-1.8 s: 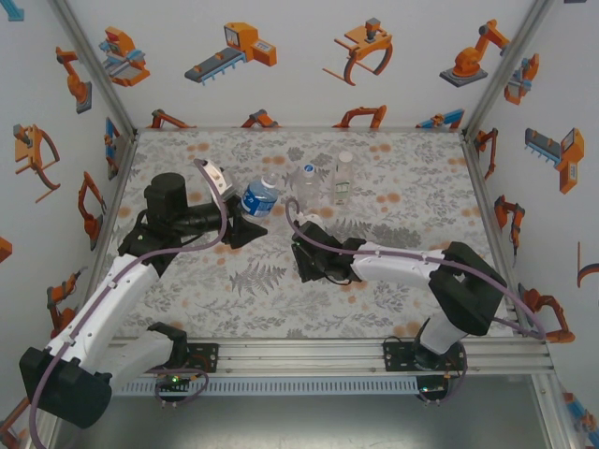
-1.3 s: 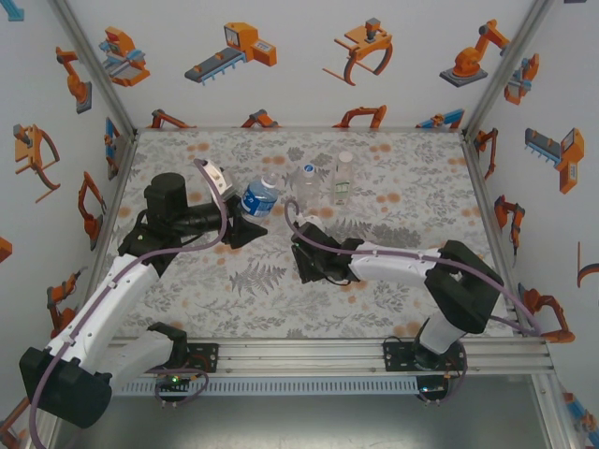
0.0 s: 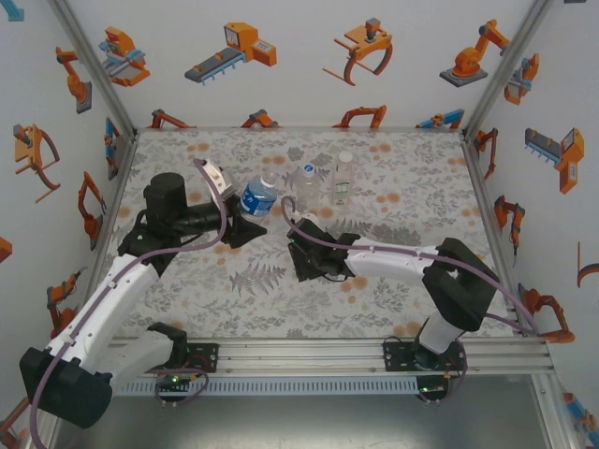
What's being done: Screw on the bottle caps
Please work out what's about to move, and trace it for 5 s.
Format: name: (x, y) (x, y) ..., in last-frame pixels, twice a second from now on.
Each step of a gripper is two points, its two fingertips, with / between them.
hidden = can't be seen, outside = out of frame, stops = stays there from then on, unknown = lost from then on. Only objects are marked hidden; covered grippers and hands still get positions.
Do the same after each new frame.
robot's right gripper: (294, 260)/(306, 256) (294, 262)/(307, 258) (294, 262)/(308, 258) (293, 262)/(308, 258) (294, 264)/(309, 259) (297, 265)/(306, 263) (304, 255)/(310, 256) (324, 249)/(333, 252) (309, 247)/(324, 247) (308, 255)/(321, 252) (307, 256)/(318, 254)

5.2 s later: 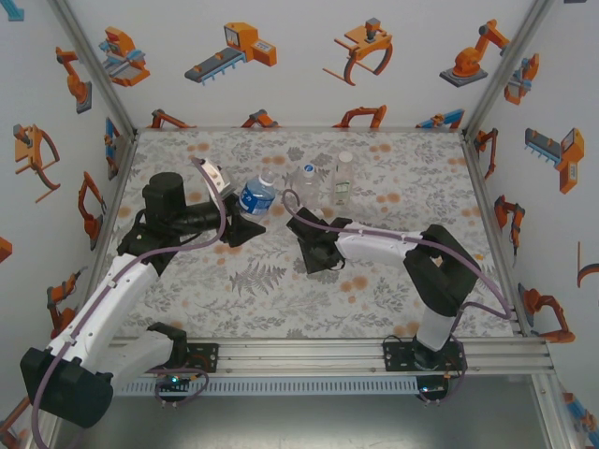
clear bottle with blue label: (256, 198) (256, 198) (256, 198) (256, 198) (256, 198) (256, 198) (259, 203) (265, 212) (268, 225) (270, 243) (272, 258)
robot's left gripper: (257, 199)/(265, 216) (257, 199)/(265, 216) (257, 199)/(265, 216) (257, 199)/(265, 216) (257, 199)/(265, 216) (257, 199)/(265, 216) (257, 199)/(265, 216) (264, 207)/(270, 225) (274, 232)/(276, 255) (276, 246)/(275, 270) (277, 250)/(274, 274)
robot's right gripper: (307, 256)/(317, 254) (306, 257)/(317, 254) (305, 256)/(317, 253) (305, 256)/(316, 252) (305, 256)/(317, 252) (305, 255)/(316, 252) (305, 253)/(315, 250) (308, 236)/(317, 230) (310, 248)/(314, 234) (303, 259)/(303, 243) (299, 258)/(299, 243)

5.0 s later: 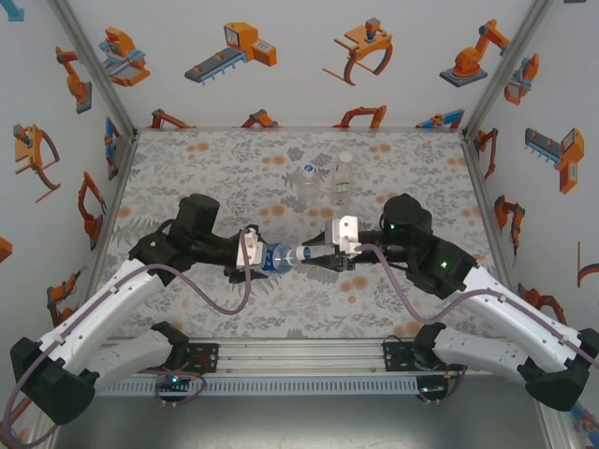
robot's right gripper: (299, 258)/(299, 242) (298, 264)/(296, 249) (295, 265)/(293, 249) (293, 266)/(291, 251) (299, 229)/(307, 227) (305, 225)/(311, 230) (300, 222)/(309, 229) (306, 202)/(321, 205) (298, 248)/(301, 221) (297, 263)/(295, 242) (294, 261)/(293, 246)

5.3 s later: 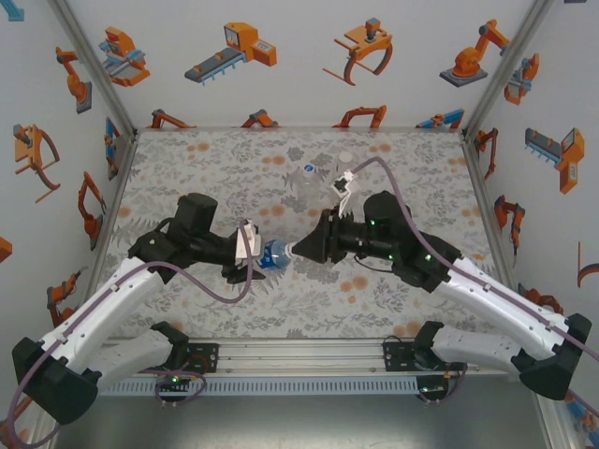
robot's right gripper: (296, 230)/(303, 227) (299, 216)/(309, 221) (310, 217)/(322, 217) (302, 235)/(306, 212) (291, 259)/(288, 237) (289, 260)/(287, 241) (285, 238)/(290, 228) (289, 223)/(297, 227) (291, 219)/(302, 208) (293, 258)/(288, 232) (287, 263)/(281, 243)

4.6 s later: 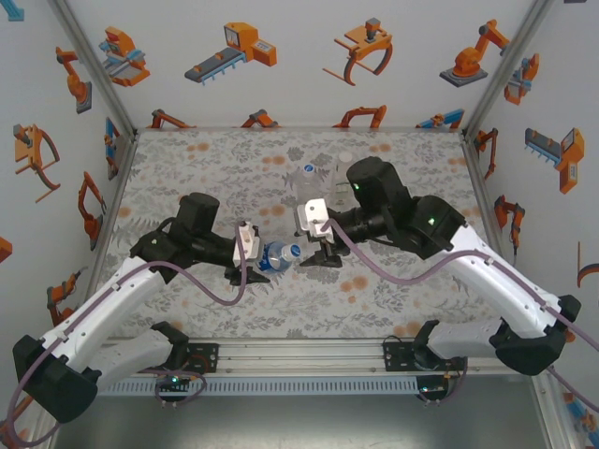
robot's right gripper: (292, 261)/(287, 235) (286, 264)/(280, 244) (283, 253)/(283, 240) (300, 230)/(308, 231) (298, 227)/(310, 220) (297, 264)/(295, 240) (292, 265)/(289, 247) (290, 260)/(288, 248) (286, 233)/(293, 229) (294, 223)/(304, 224) (287, 237)/(291, 214)

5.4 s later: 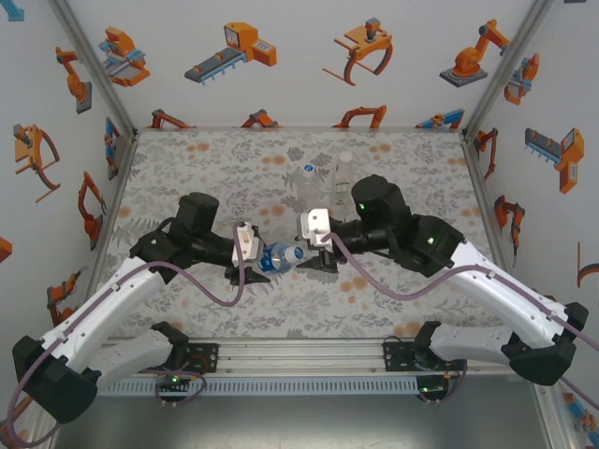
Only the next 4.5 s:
robot's right gripper: (290, 263)/(287, 239) (288, 265)/(285, 246) (284, 260)/(283, 245) (292, 229)/(300, 228) (291, 222)/(302, 220) (286, 252)/(289, 228) (288, 264)/(286, 246) (287, 263)/(285, 246) (286, 249)/(289, 237) (298, 227)/(305, 230)

